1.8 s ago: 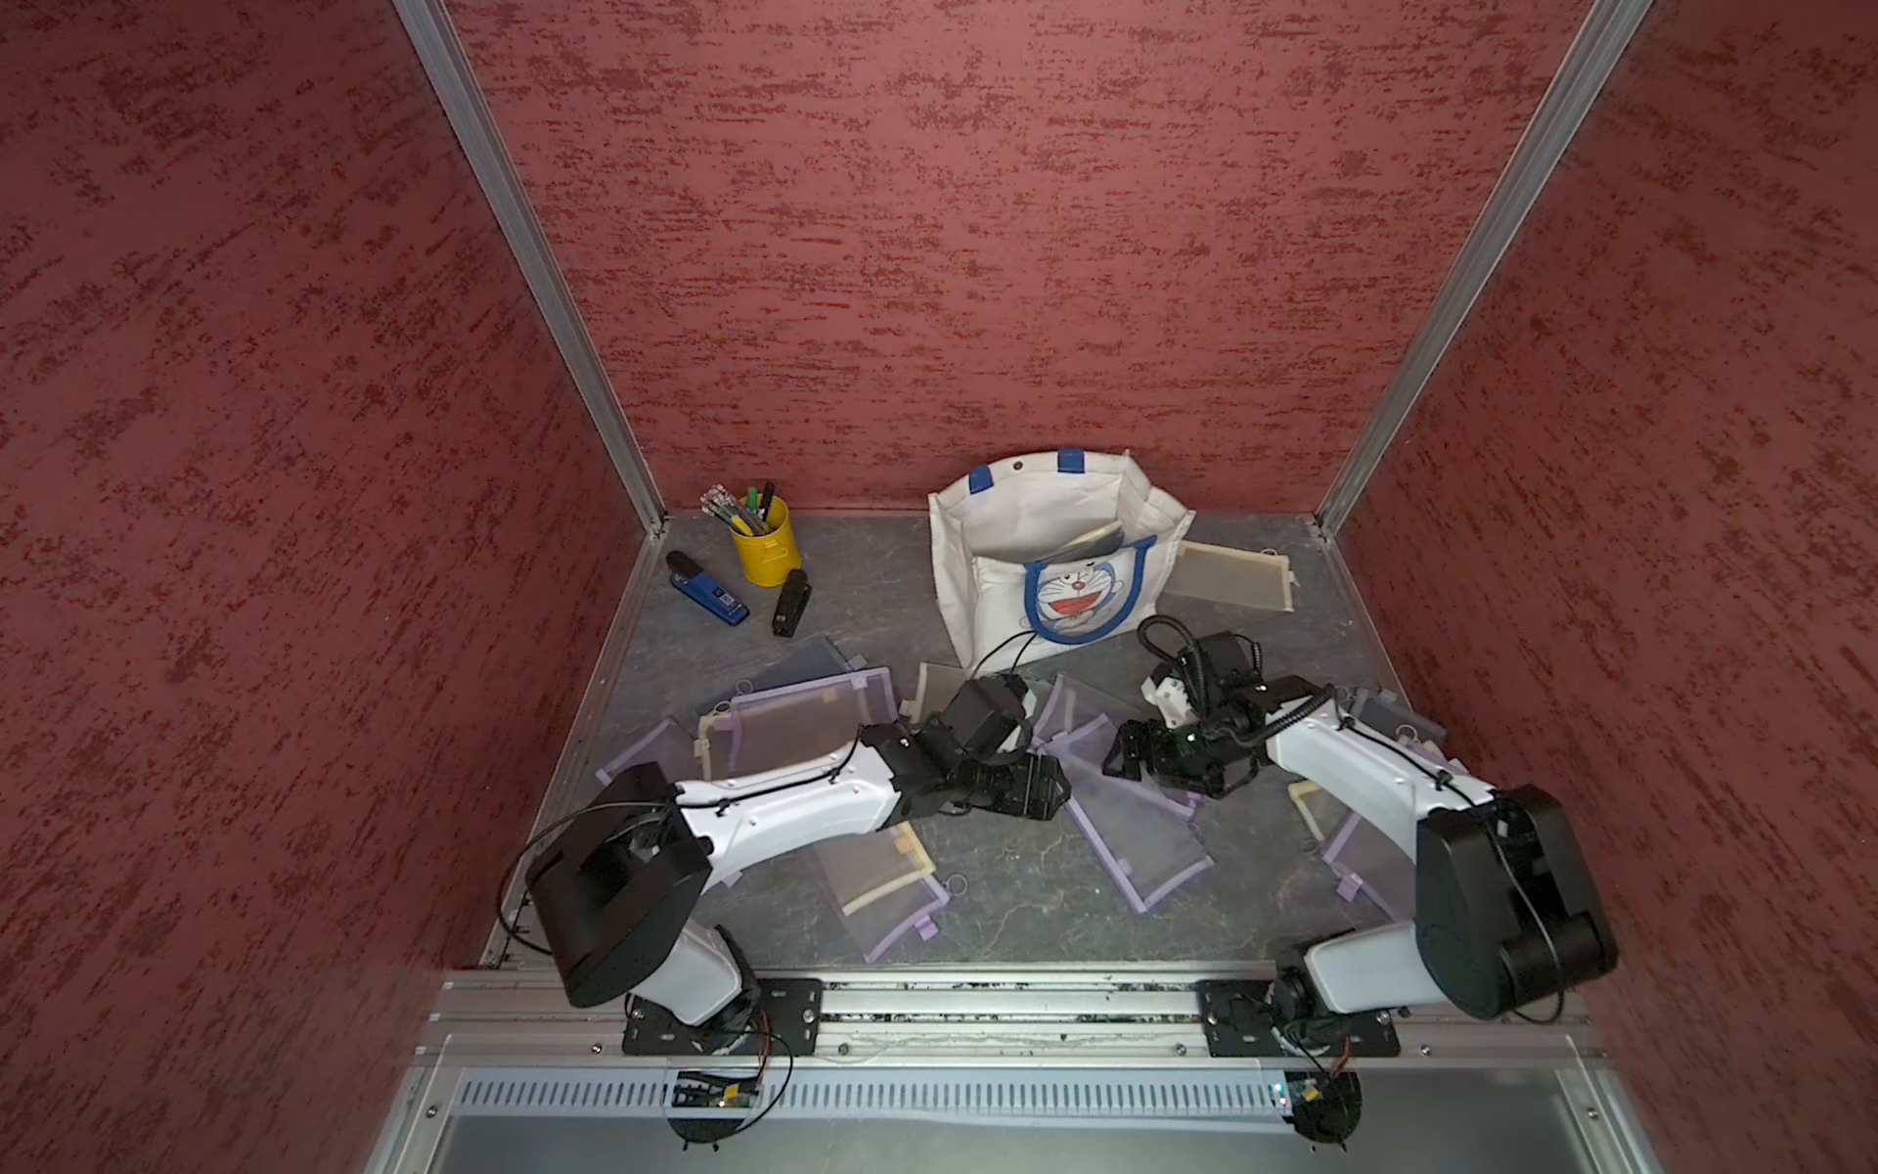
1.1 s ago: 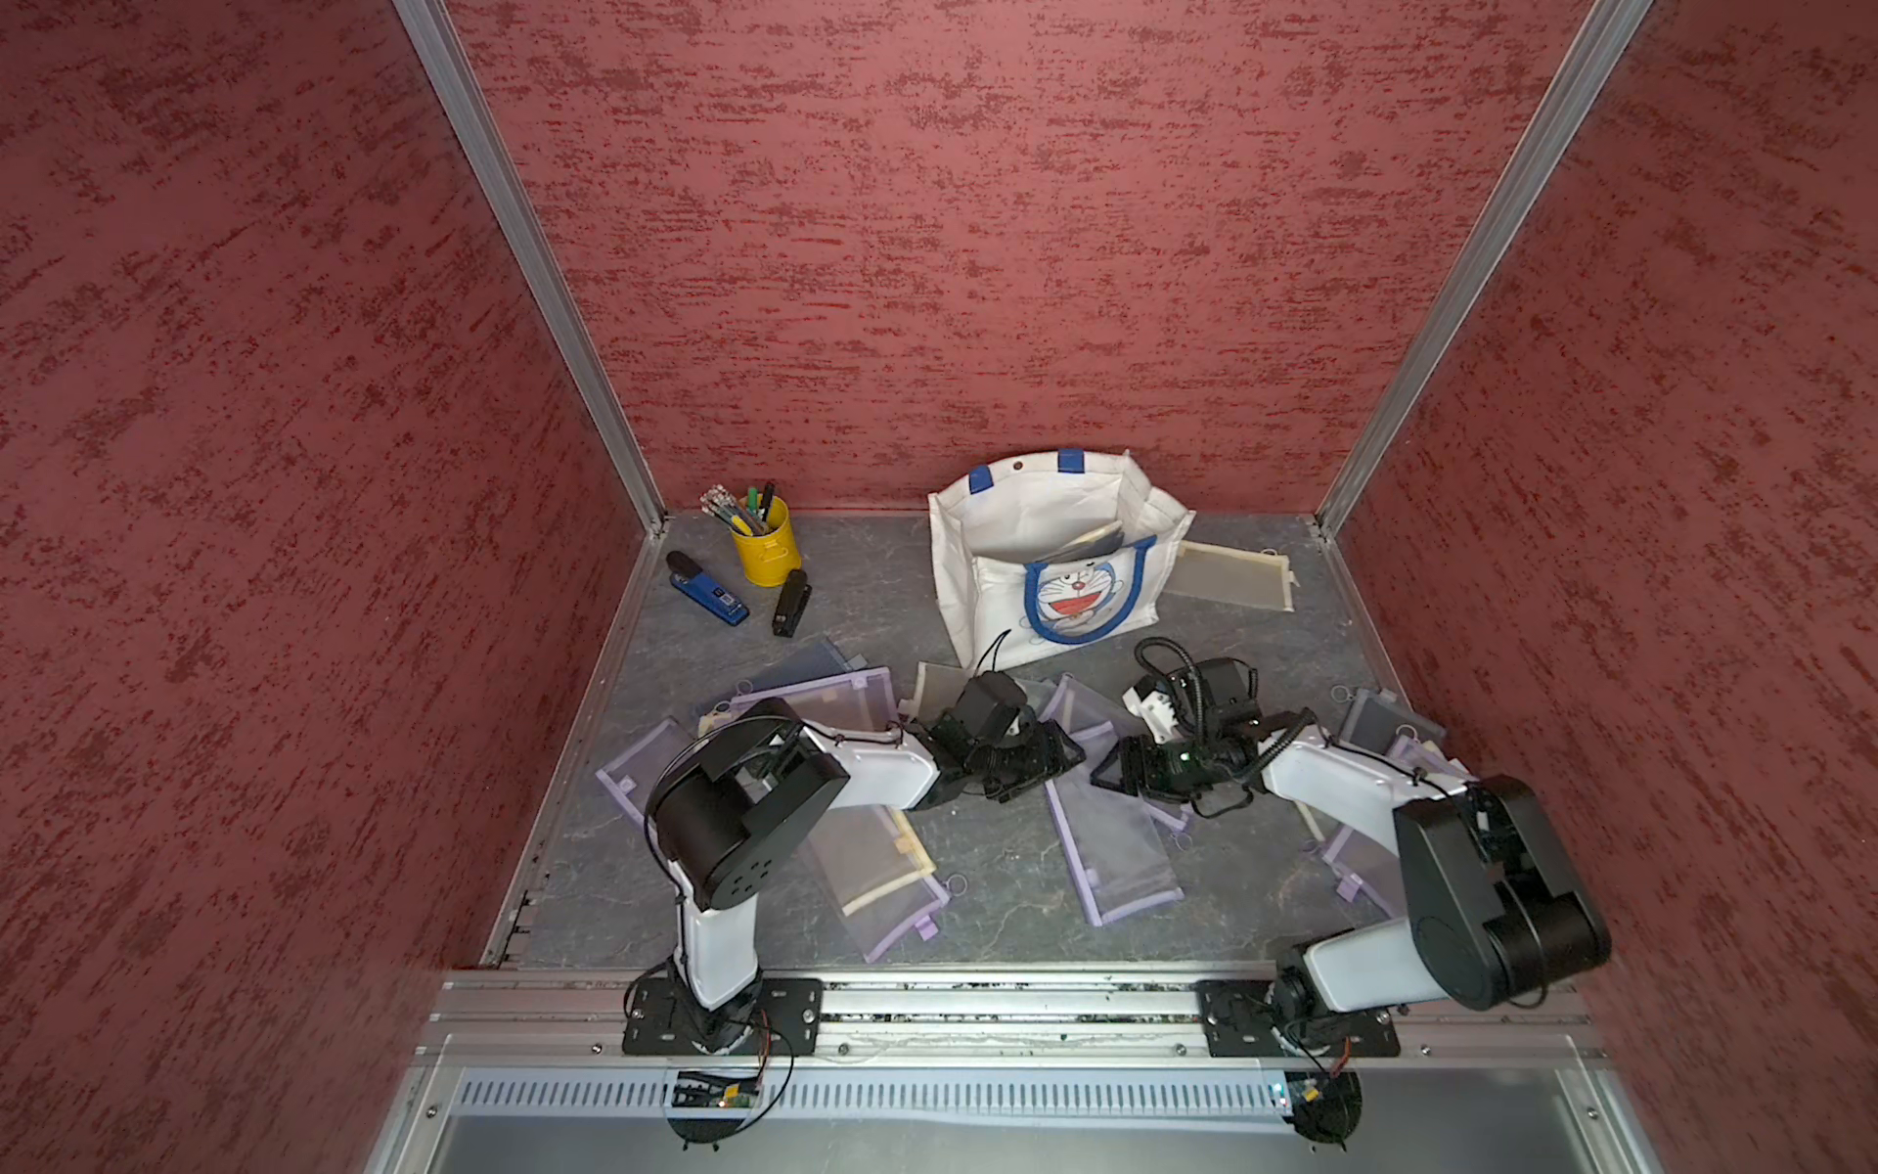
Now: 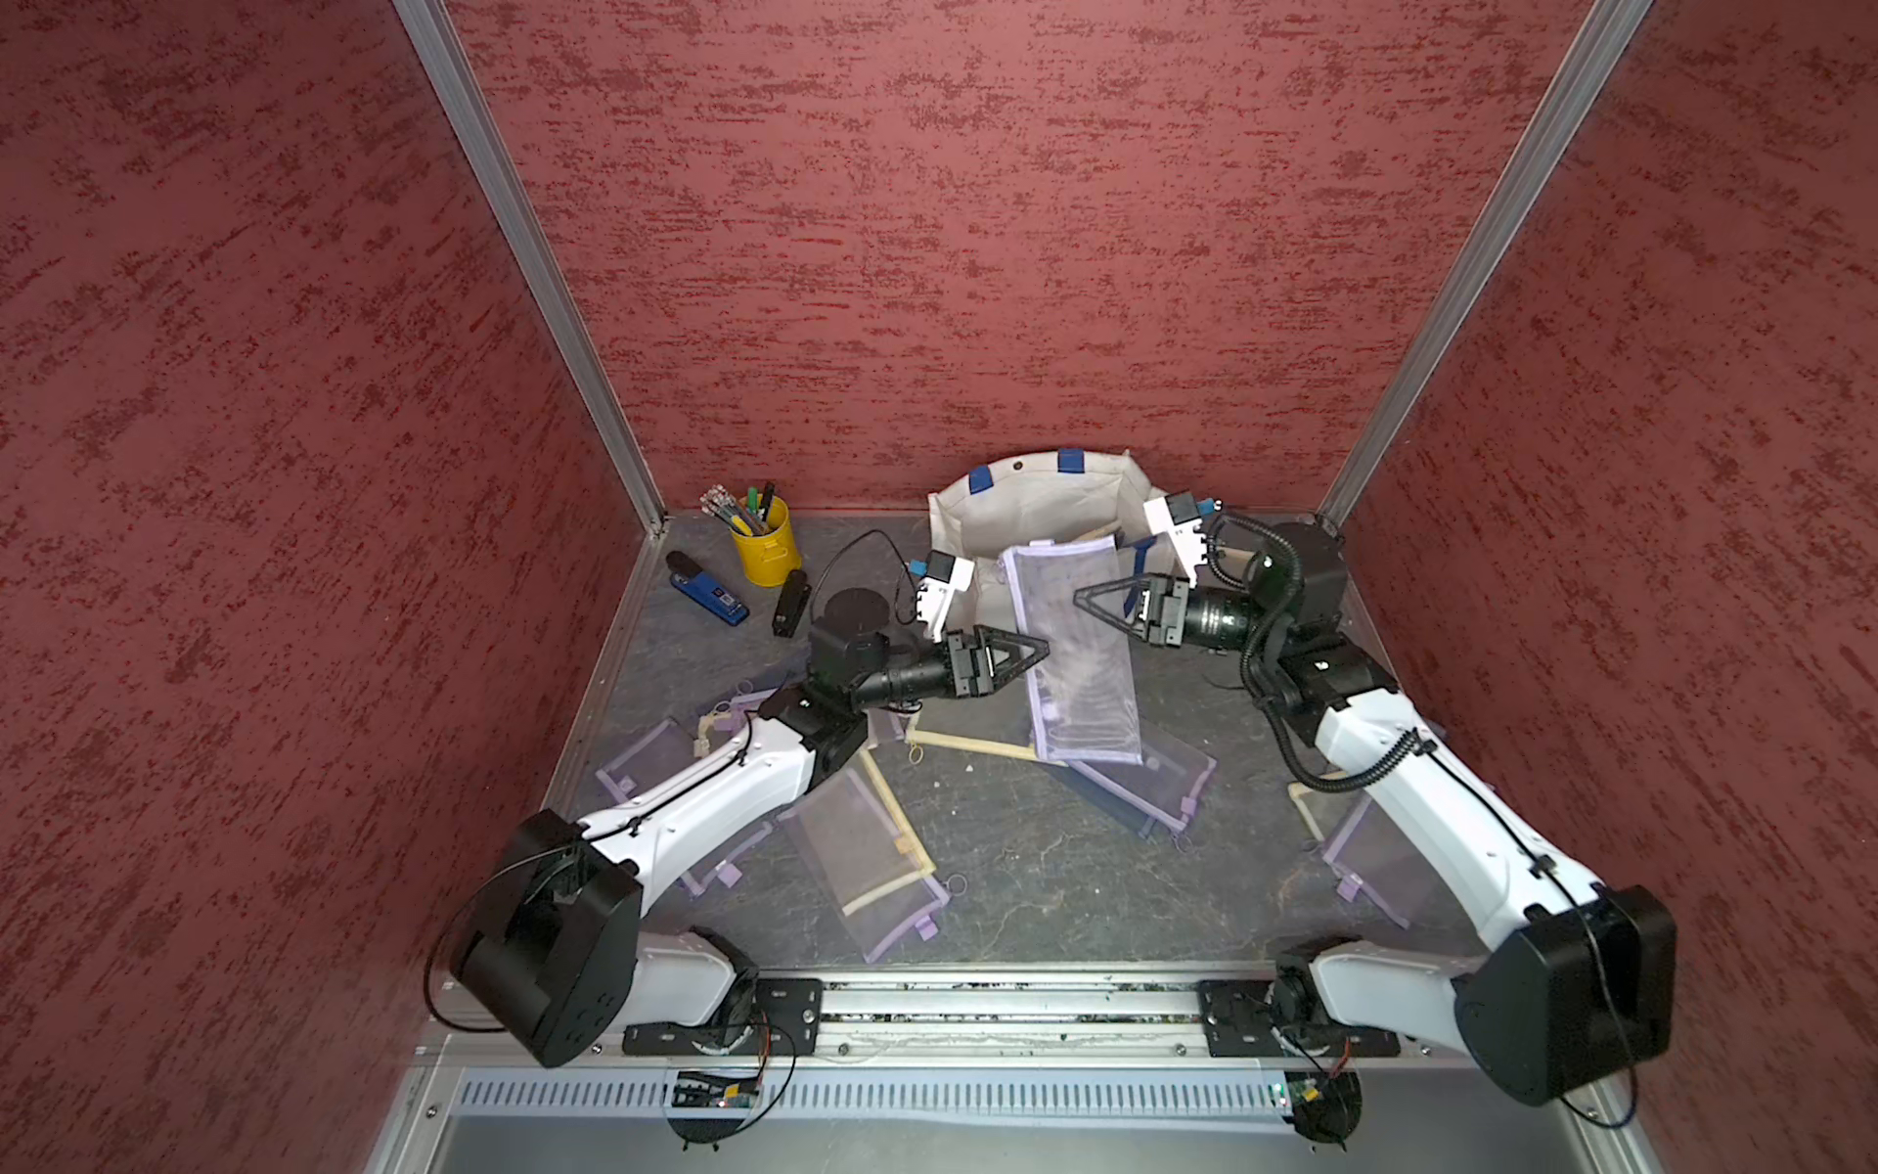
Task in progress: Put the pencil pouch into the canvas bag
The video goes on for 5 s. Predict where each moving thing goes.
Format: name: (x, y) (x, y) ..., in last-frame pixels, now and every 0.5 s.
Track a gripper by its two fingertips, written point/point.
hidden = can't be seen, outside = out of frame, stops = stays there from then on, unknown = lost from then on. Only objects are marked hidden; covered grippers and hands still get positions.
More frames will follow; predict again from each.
purple mesh pouch: (1074, 652) (1051, 596) (1024, 429) (1041, 500) (1069, 529) (1073, 547) stops
beige mesh pouch: (1227, 575) (1227, 575) (1227, 575) (1227, 575) (1227, 575) (1227, 575) (1227, 575) (1227, 579) (1227, 597) (1229, 638) (1153, 725)
robot's left gripper: (1022, 652)/(1047, 649) (1032, 587)/(1033, 587) (1030, 401)/(1032, 402) (1034, 487)/(1035, 489) (1056, 516)/(1057, 518) (1033, 503)/(1067, 534) (1032, 477)/(1100, 513) (1016, 518)/(1083, 540) (1010, 525)/(1076, 545) (989, 538)/(1053, 558) (997, 598)/(1060, 621)
robot's right gripper: (1077, 595)/(1077, 595) (1073, 566)/(1081, 568) (1107, 586)/(1151, 598) (1118, 637)/(1168, 649) (1131, 629)/(1185, 640) (1190, 534)/(1242, 557) (1211, 526)/(1252, 555) (1194, 537)/(1228, 568) (1198, 558)/(1230, 591) (1192, 602)/(1225, 637) (1114, 667)/(1150, 699)

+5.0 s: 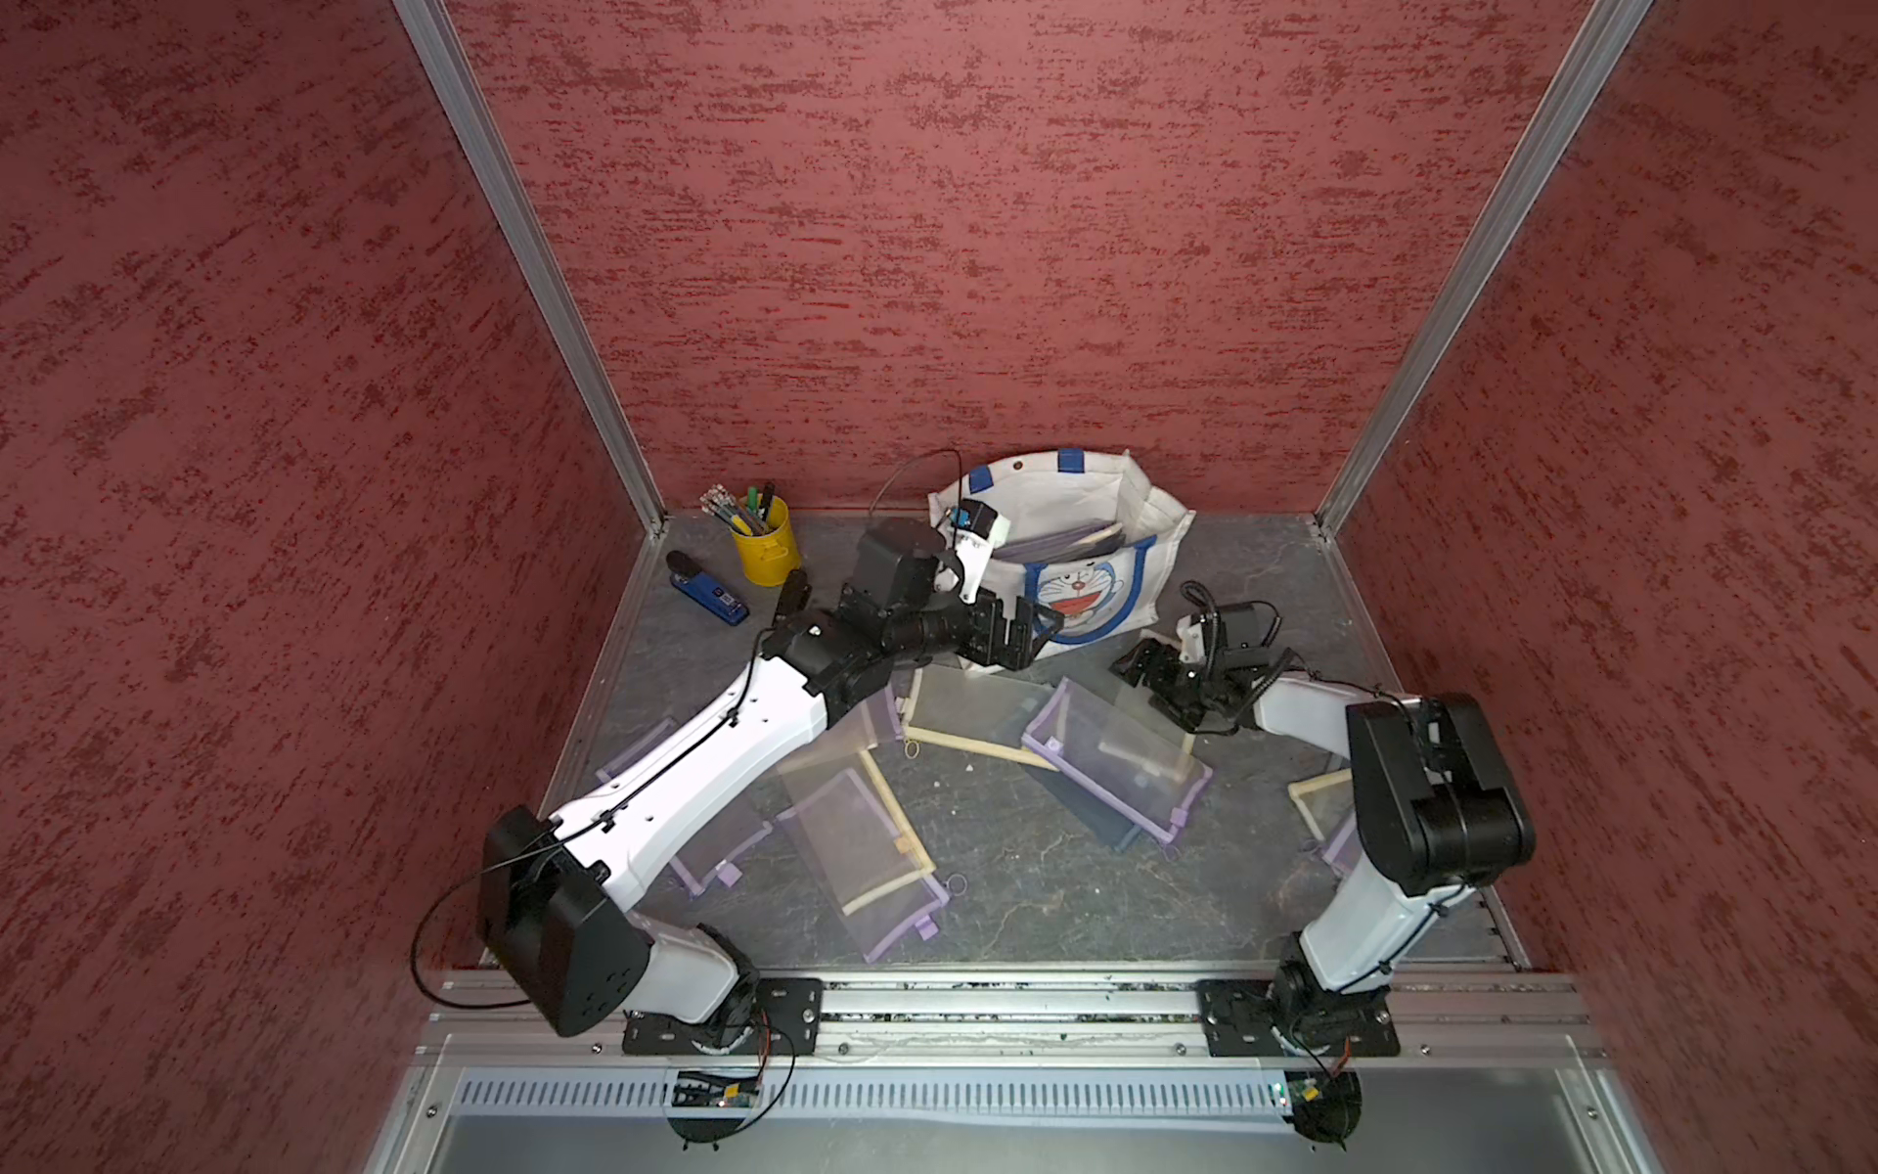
purple mesh pouch: (1115, 757) (1103, 795) (1106, 792) (1081, 817) (1076, 810) (1075, 799) (1060, 718) (1043, 585) (1030, 450) (1049, 477) (1066, 513)
blue mesh pouch: (1092, 775) (1074, 792) (1071, 795) stops
robot's left gripper: (997, 598)/(1060, 621) (1053, 685)/(1110, 693) (1030, 774)/(1071, 761) (1049, 766)/(1082, 750) (1013, 786)/(1044, 771) (1028, 778)/(1057, 762) (981, 684)/(1018, 666) (1032, 630)/(1038, 629) (1010, 465)/(1011, 466) (1029, 449)/(1030, 449) (1053, 501)/(1054, 503)
robot's right gripper: (1114, 667)/(1150, 699) (1129, 628)/(1163, 659) (1093, 727)/(1129, 751) (1075, 767)/(1105, 785) (1071, 776)/(1095, 789) (1069, 786)/(1075, 789) (1061, 679)/(1061, 679) (1044, 613)/(1044, 613) (1071, 575)/(1110, 590) (1109, 613)/(1163, 631) (1124, 614)/(1180, 634)

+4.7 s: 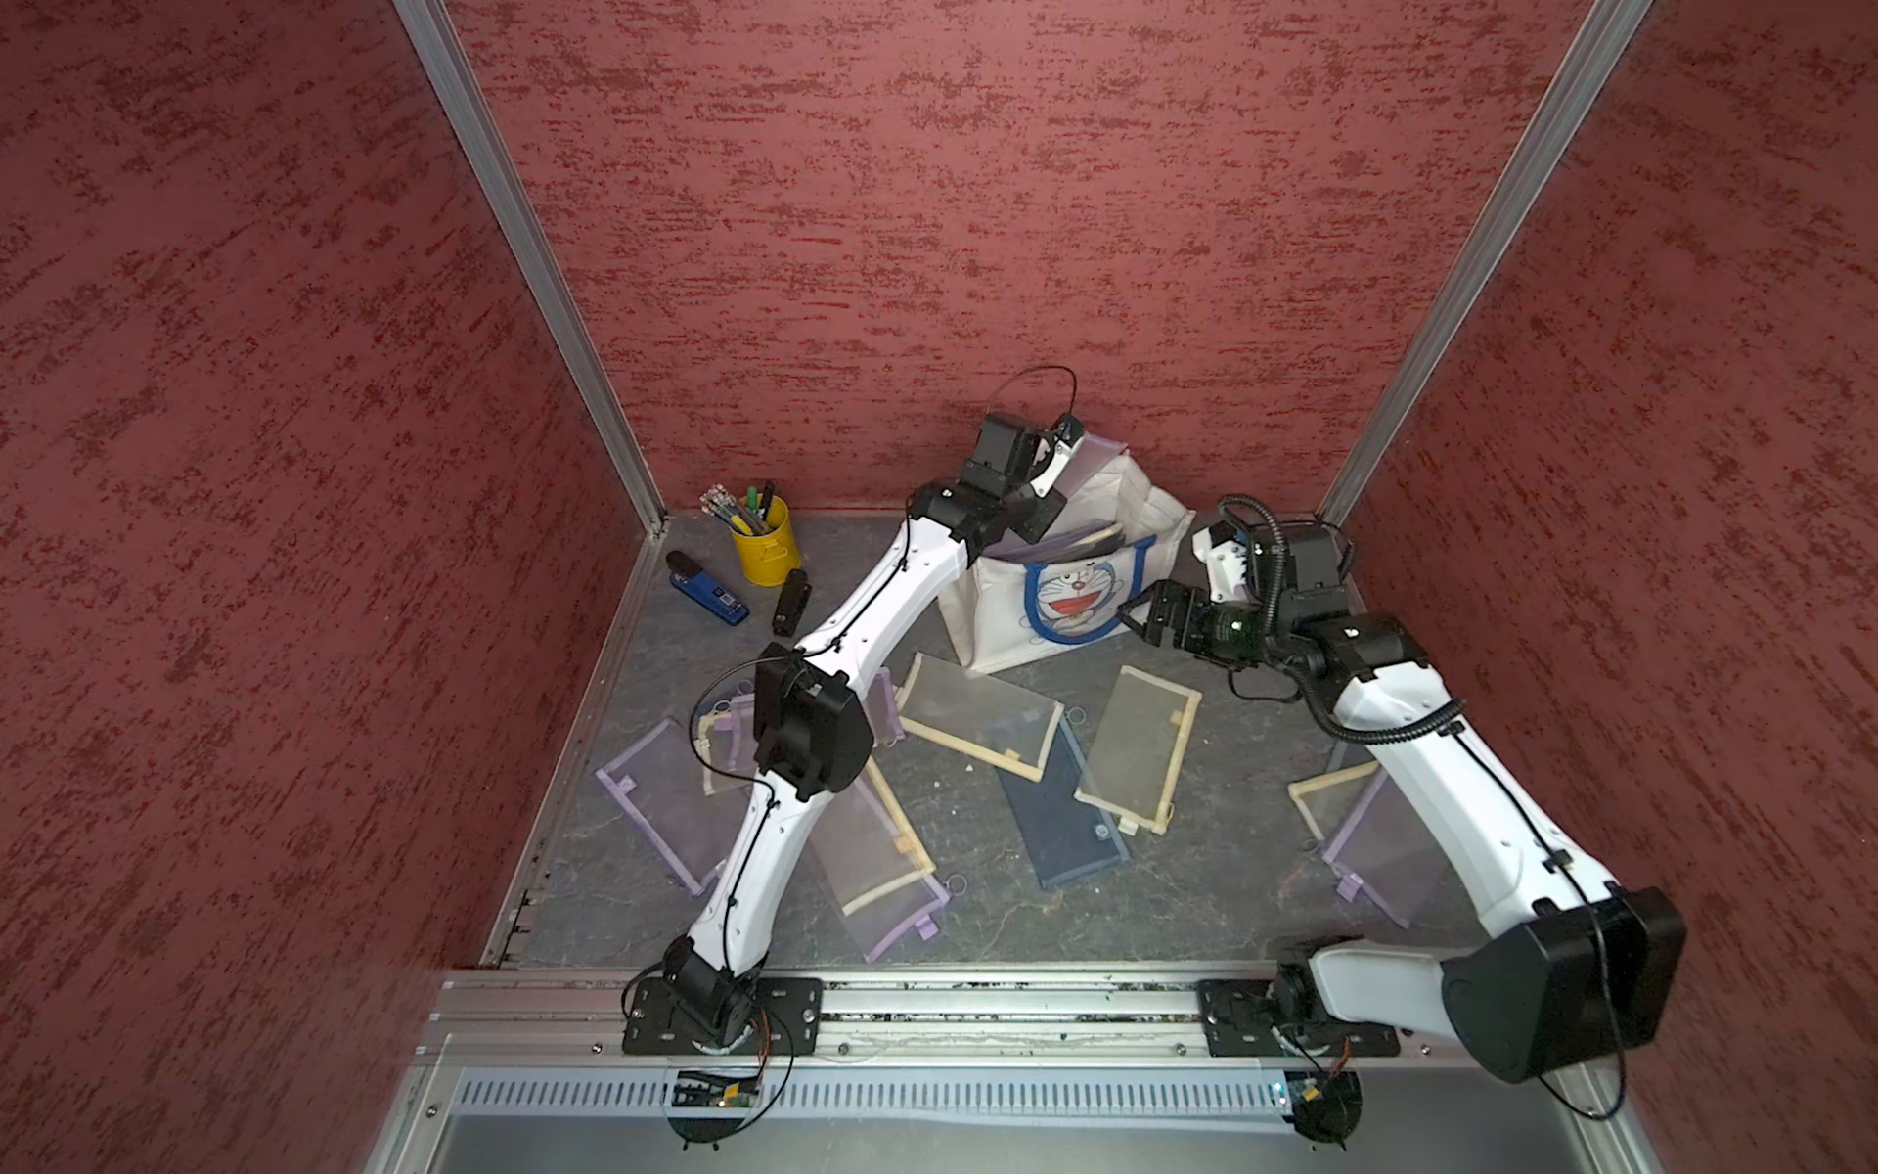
purple mesh pouch: (1059, 505) (1070, 518) (1080, 531) (1073, 543) (1062, 552) (1062, 552) (1062, 552) (1062, 552) (1062, 552) hidden hidden
beige mesh pouch: (1138, 748) (1138, 748) (1138, 748) (1137, 748) (1136, 748) (1133, 741) (1126, 721) (1111, 647) (1080, 484) (1073, 512) (1071, 546)
robot's left gripper: (1042, 488)/(1043, 489) (1047, 515)/(1048, 516) (1045, 499)/(1072, 524) (1041, 556)/(1083, 583) (1059, 726)/(1101, 728) (1089, 739)/(1124, 733) (1121, 742)/(1127, 741) (1125, 665)/(1126, 666) (1077, 438)/(1078, 438) (1056, 496)/(1057, 496) (1052, 513)/(1057, 519)
robot's right gripper: (1120, 612)/(1175, 632) (1124, 614)/(1180, 634) (1127, 619)/(1184, 639) (1143, 693)/(1200, 718) (1153, 723)/(1204, 754) (1149, 721)/(1189, 751) (1142, 733)/(1165, 755) (1157, 675)/(1192, 697) (1164, 631)/(1206, 647) stops

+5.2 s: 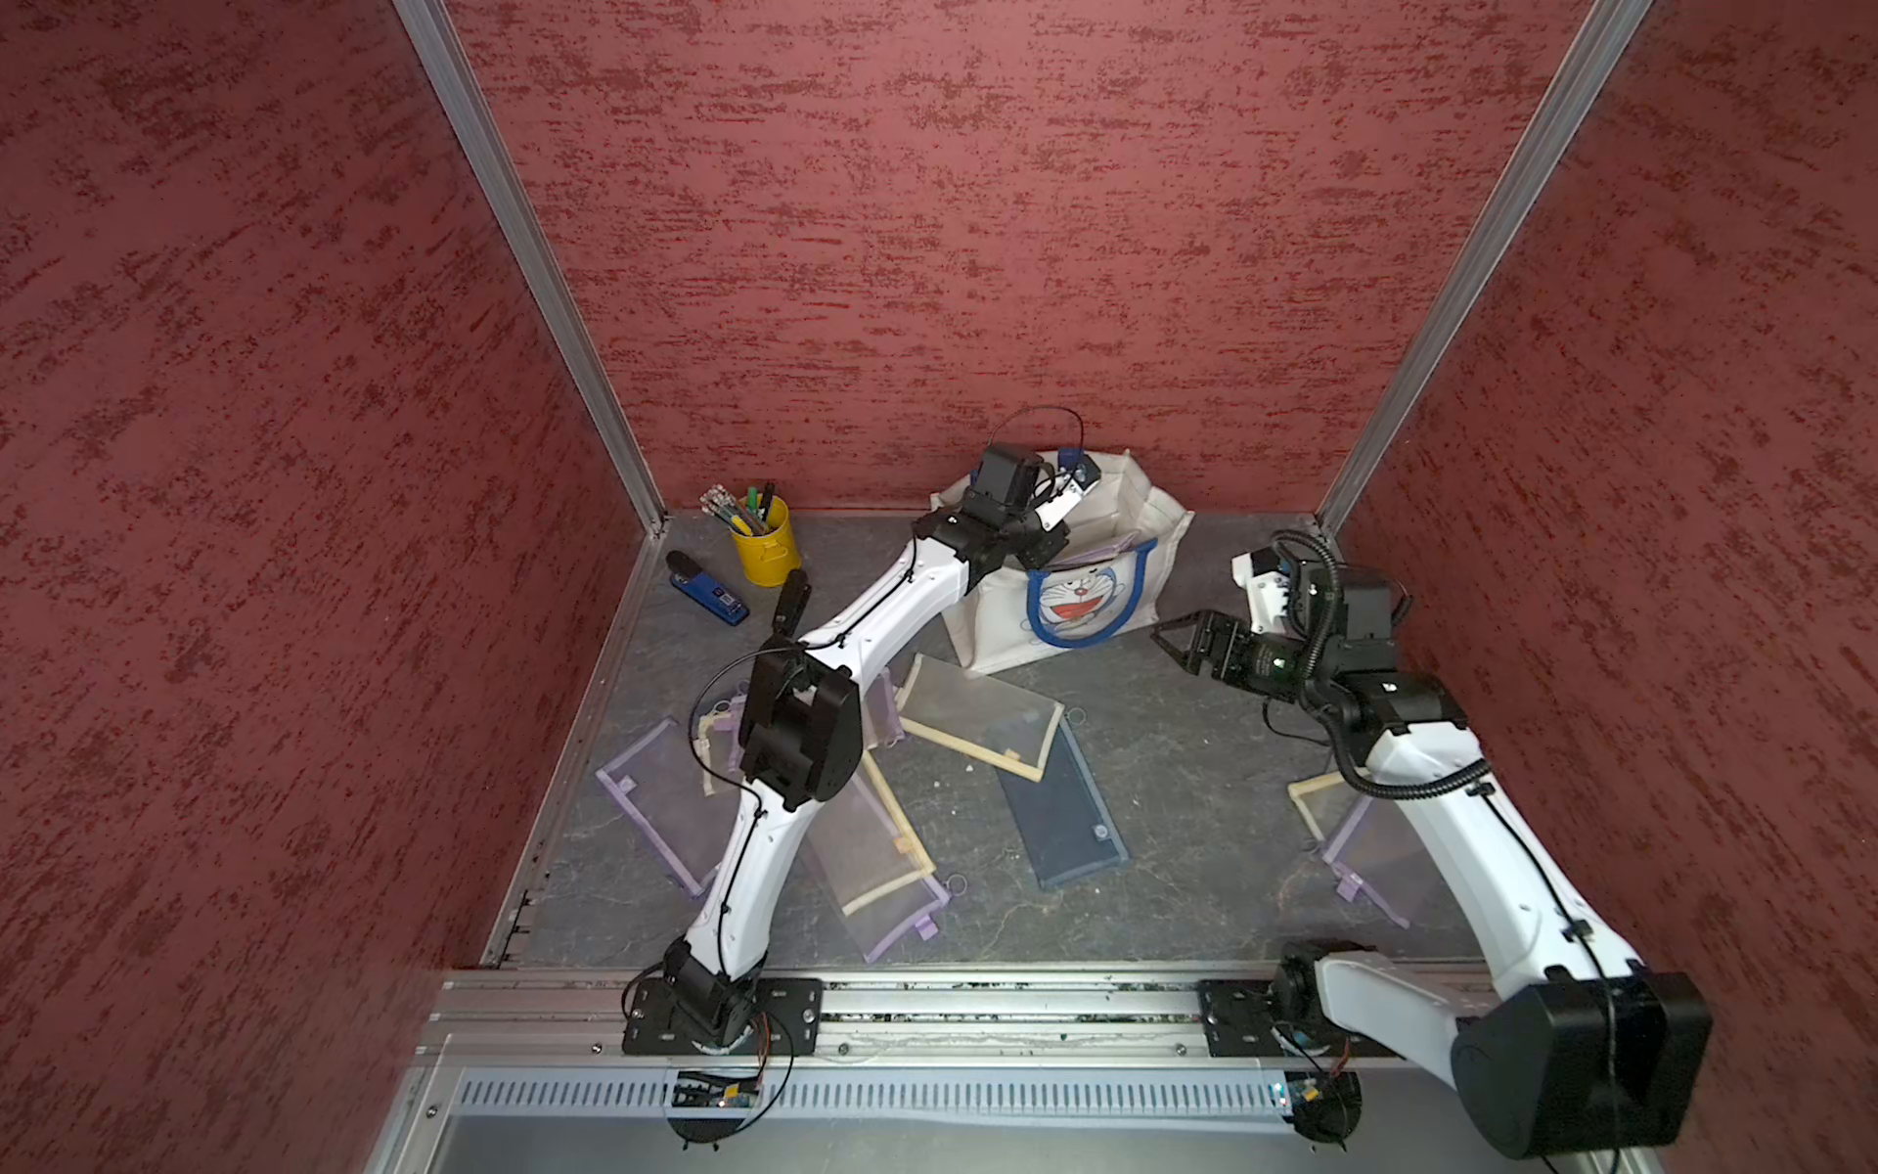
beige mesh pouch: (980, 716) (980, 716) (980, 716) (982, 714) (987, 707) (989, 707) (966, 672) (966, 588) (1019, 454) (1072, 419) (1096, 496)
robot's left gripper: (1050, 508)/(1065, 526) (983, 502)/(1047, 540) (916, 742)/(970, 721) (932, 752)/(971, 715) (954, 723)/(982, 687) (964, 717)/(967, 712) (956, 678)/(957, 677) (918, 596)/(920, 595) (997, 425)/(999, 425) (1060, 413)/(1063, 413) (1062, 484)/(1064, 485)
robot's right gripper: (1153, 632)/(1197, 647) (1110, 631)/(1156, 641) (1037, 662)/(1082, 664) (1011, 683)/(1051, 683) (1000, 708)/(1027, 706) (1002, 726)/(1024, 724) (1004, 688)/(1038, 682) (1035, 576)/(1086, 573) (1109, 559)/(1167, 566) (1124, 672)/(1183, 680) (1115, 683)/(1172, 691)

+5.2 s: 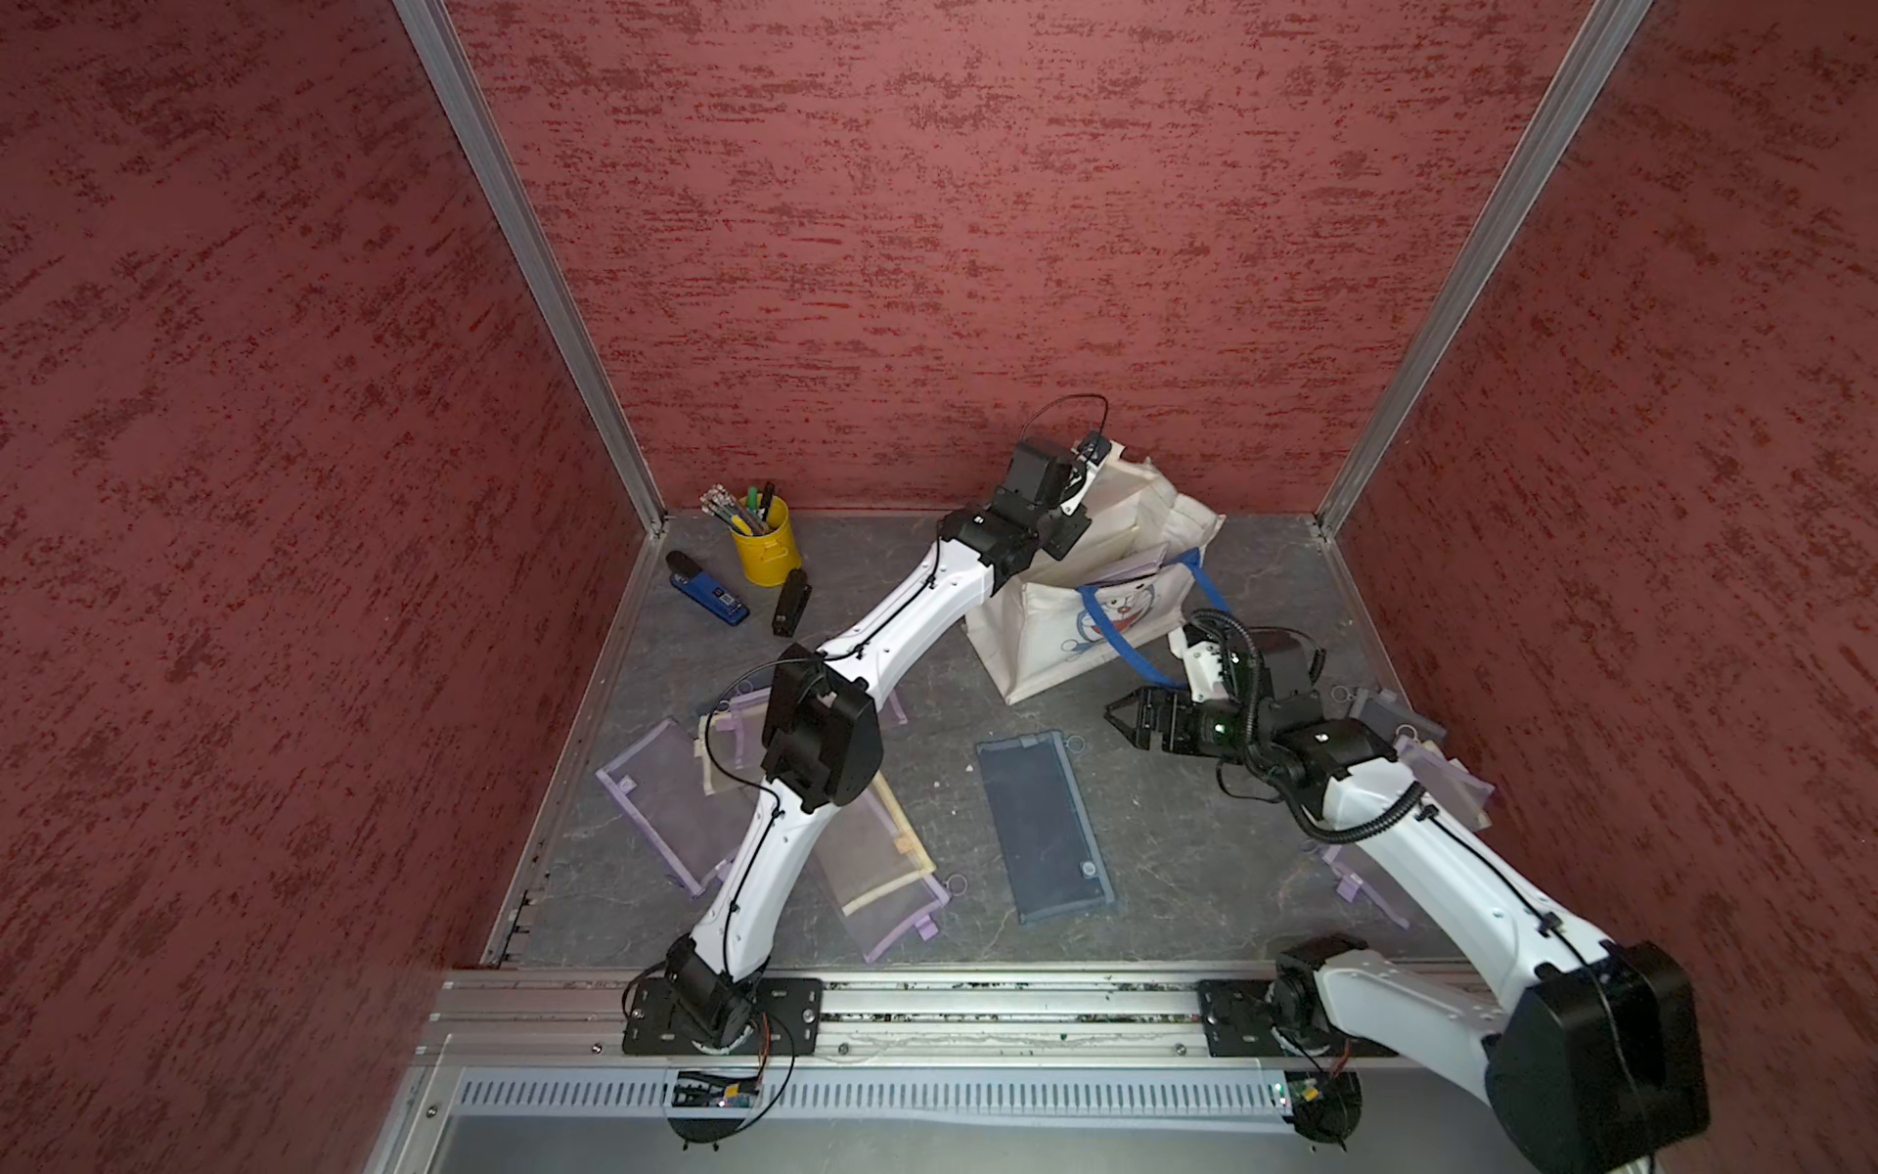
beige mesh pouch: (1098, 517) (1092, 549) (1092, 558) stops
blue mesh pouch: (1045, 825) (1045, 825) (1045, 825) (1045, 825) (1045, 825) (1045, 825) (1021, 804) (997, 714) (1016, 498) (1079, 506) (1099, 531)
robot's left gripper: (1056, 492)/(1072, 505) (1048, 470)/(1101, 504) (1026, 514)/(1082, 542) (978, 583)/(1036, 595) (931, 696)/(988, 696) (957, 813)/(1005, 799) (1000, 800)/(1033, 784) (979, 696)/(980, 695) (1031, 446)/(1033, 447) (1092, 471)/(1093, 472) (1077, 498)/(1094, 515)
robot's right gripper: (1107, 712)/(1160, 718) (1087, 699)/(1135, 697) (1092, 726)/(1141, 731) (1098, 723)/(1139, 717) (1088, 750)/(1132, 756) (1055, 802)/(1092, 816) (1028, 799)/(1056, 810) (1024, 750)/(1059, 754) (1052, 679)/(1107, 676) (1098, 658)/(1163, 663) (1156, 634)/(1225, 644)

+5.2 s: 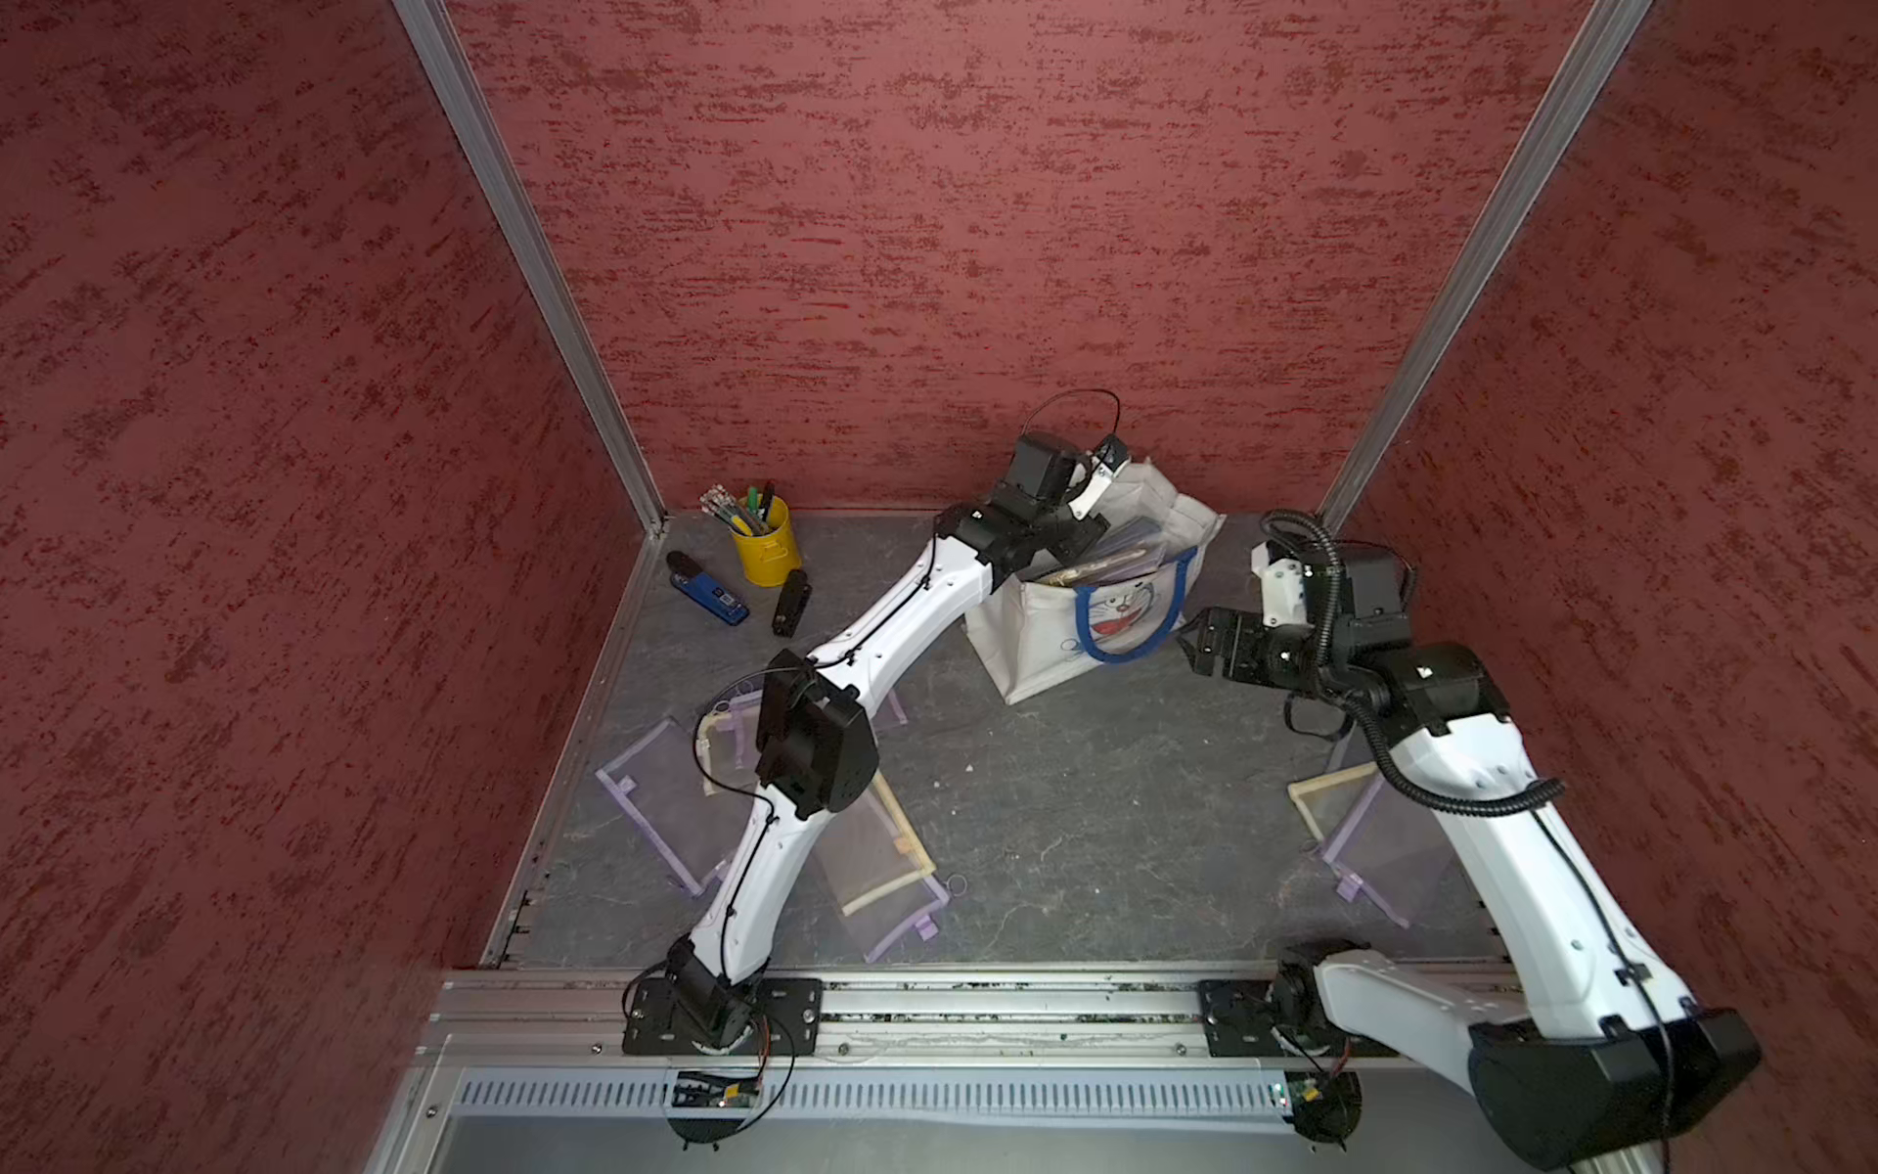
purple mesh pouch: (1405, 831) (1405, 831) (1405, 831) (1400, 829) (1338, 792) (1204, 795) (1175, 797) stops
beige mesh pouch: (1379, 804) (1379, 804) (1379, 804) (1375, 802) (1319, 773) (1181, 775) (1152, 776) stops
gray mesh pouch: (1379, 763) (1379, 763) (1379, 763) (1375, 761) (1333, 746) (1194, 740) (1159, 740) stops
robot's left gripper: (1073, 493)/(1103, 522) (1020, 490)/(1088, 540) (987, 565)/(1051, 601) (985, 568)/(1047, 601) (990, 530)/(1056, 549) (988, 572)/(1056, 594) (1043, 688)/(1107, 718) (1089, 764)/(1137, 774) (1122, 776)/(1165, 780) (1116, 795)/(1157, 796) (1149, 789)/(1181, 792)
robot's right gripper: (1183, 635)/(1255, 646) (1247, 691)/(1324, 719) (1302, 737)/(1353, 799) (1307, 751)/(1347, 818) (1267, 718)/(1292, 778) (1113, 731)/(1144, 783) (1111, 704)/(1153, 744) (1181, 773)/(1227, 818) (1175, 757)/(1212, 791) (1167, 765)/(1194, 791) (1197, 780)/(1198, 782)

